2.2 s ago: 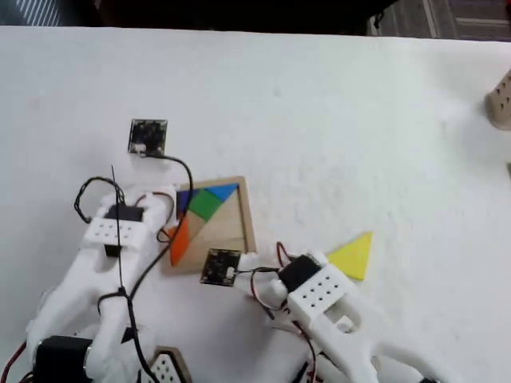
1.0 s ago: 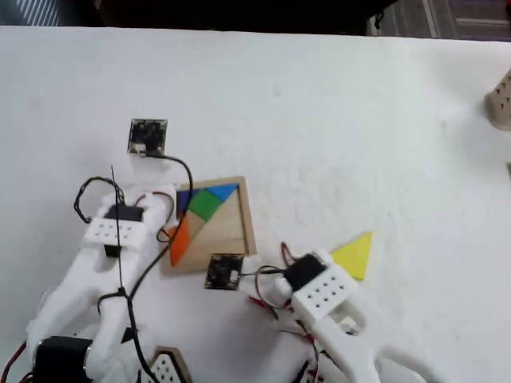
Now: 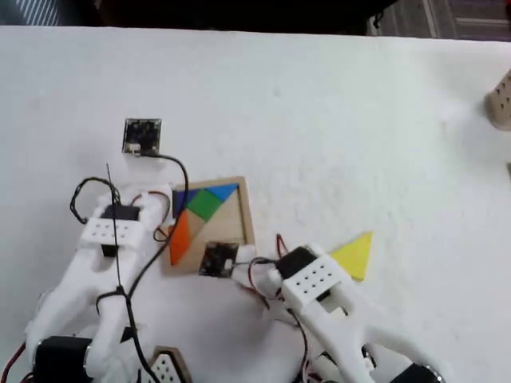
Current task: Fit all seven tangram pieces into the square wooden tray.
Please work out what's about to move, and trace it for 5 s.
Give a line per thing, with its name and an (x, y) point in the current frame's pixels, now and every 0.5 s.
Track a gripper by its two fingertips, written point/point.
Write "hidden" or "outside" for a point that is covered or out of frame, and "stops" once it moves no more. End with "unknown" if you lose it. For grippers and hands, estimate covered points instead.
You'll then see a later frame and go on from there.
red triangle piece: (279, 297) (271, 260) (269, 252) (269, 252) (271, 263) (274, 273) (276, 281) stops
square wooden tray: (206, 224) (206, 216) stops
left gripper: (156, 215)/(166, 217) (156, 215)/(166, 217) (209, 221)/(235, 233) (252, 233)/(299, 242) (265, 243)/(293, 266) (260, 259)/(281, 292) (256, 265)/(273, 300) (256, 258)/(273, 288) (258, 256)/(274, 291) (259, 258)/(275, 298) (268, 259)/(285, 297)
right gripper: (267, 307)/(281, 283) (277, 259)/(294, 245) (336, 262)/(357, 252) (340, 262)/(361, 254) (341, 252)/(359, 248) (341, 252)/(359, 248) (340, 252)/(359, 248) (339, 252)/(358, 248) (339, 252)/(358, 248) (339, 252)/(358, 248) (358, 246)/(375, 246)

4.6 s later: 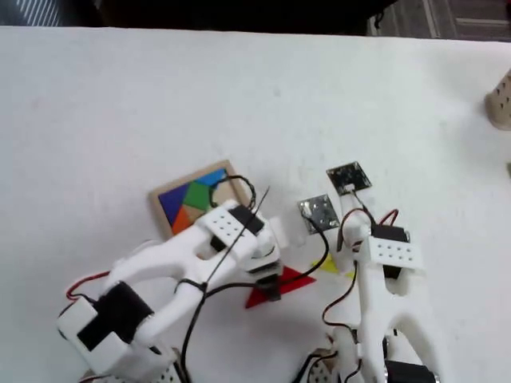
red triangle piece: (276, 282) (276, 282) (252, 282) (227, 277) (228, 279) (230, 280) (232, 282) (232, 282) (237, 276) stops
left gripper: (259, 259)/(275, 299) (270, 259)/(287, 296) (279, 265)/(287, 283) (260, 256)/(270, 273) (245, 259)/(261, 277) (231, 262)/(252, 282) (218, 265)/(245, 288) (212, 271)/(243, 297) (223, 265)/(242, 284) (222, 263)/(237, 280) (221, 265)/(246, 301)
right gripper: (339, 252)/(358, 248) (363, 244)/(379, 245) (366, 245)/(383, 246) (366, 245)/(383, 246) (364, 245)/(381, 245) (361, 244)/(379, 245) stops

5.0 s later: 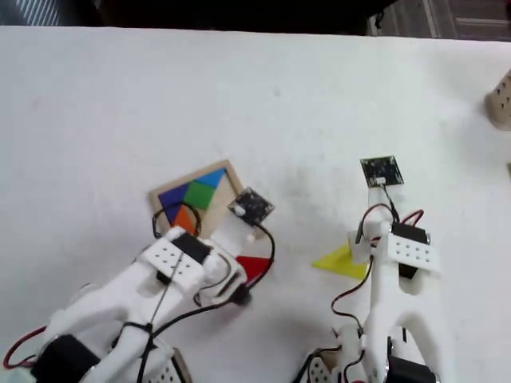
left gripper: (221, 265)/(246, 301) (226, 263)/(250, 299) (231, 261)/(253, 298) (229, 264)/(249, 299) (228, 266)/(244, 301) (228, 267)/(243, 303) (229, 267)/(244, 302) (227, 266)/(250, 312) (231, 260)/(259, 301) (230, 262)/(255, 310) (233, 261)/(255, 310)
right gripper: (358, 243)/(375, 243) (358, 243)/(375, 243) (358, 243)/(375, 243) (354, 245)/(372, 244) (350, 247)/(369, 245) (350, 247)/(368, 245) stops

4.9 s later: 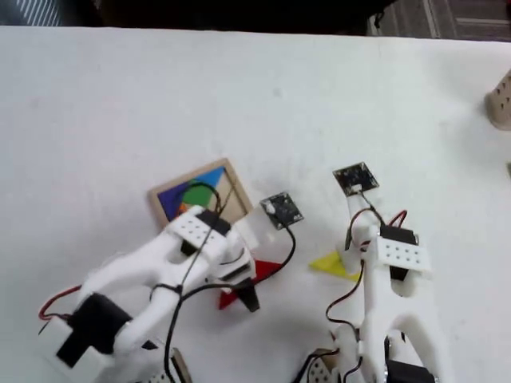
red triangle piece: (244, 276) (244, 276) (244, 276) (244, 276) (245, 276) (246, 275) (249, 264) (243, 240) (225, 213) (209, 193) (214, 193)
left gripper: (232, 261)/(255, 310) (233, 260)/(258, 308) (234, 260)/(258, 304) (234, 260)/(256, 298) (234, 260)/(255, 294) (235, 261)/(256, 291) (236, 254)/(258, 279) (229, 235)/(253, 254) (211, 212)/(240, 223) (196, 195)/(227, 196) (200, 194)/(232, 190)

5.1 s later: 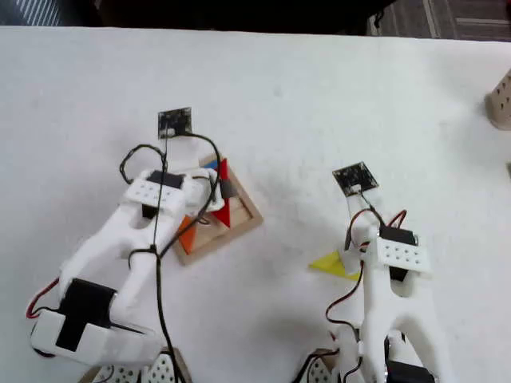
red triangle piece: (216, 193) (218, 186) (222, 186) (226, 189) (231, 192) (231, 192) (228, 193) stops
left gripper: (202, 194)/(235, 190) (205, 190)/(236, 179) (208, 191)/(239, 177) (198, 186)/(224, 174) (188, 180)/(209, 171) (229, 187)/(245, 185) (246, 189)/(258, 192) (231, 190)/(243, 191) (227, 195)/(239, 197) (222, 200)/(234, 203) (212, 208)/(224, 213)
right gripper: (347, 250)/(365, 247) (344, 251)/(363, 247) (342, 251)/(360, 247) (342, 251)/(360, 247) (342, 251)/(360, 247) (342, 251)/(360, 247) (342, 251)/(360, 247) (342, 251)/(360, 247) (342, 251)/(360, 247) (342, 251)/(360, 247) (360, 245)/(378, 243)

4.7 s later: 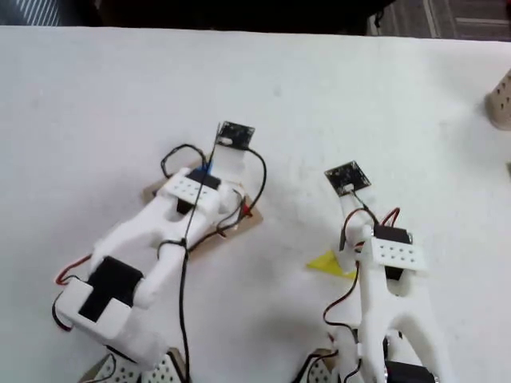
yellow triangle piece: (344, 260) (346, 260) (349, 261) (346, 262) (331, 266) (301, 276) (299, 277) (288, 272) (270, 265) (271, 265) (273, 269)
left gripper: (220, 202)/(232, 206) (206, 213)/(219, 217) (192, 224)/(206, 229) (186, 228)/(200, 234) stops
right gripper: (342, 251)/(360, 247) (372, 240)/(389, 241) (402, 229)/(419, 236) (396, 233)/(410, 240) (350, 248)/(363, 251) (317, 253)/(332, 251) (322, 262)/(337, 256) (306, 275)/(320, 266) (285, 258)/(299, 250) (286, 244)/(301, 238) (291, 262)/(305, 253)

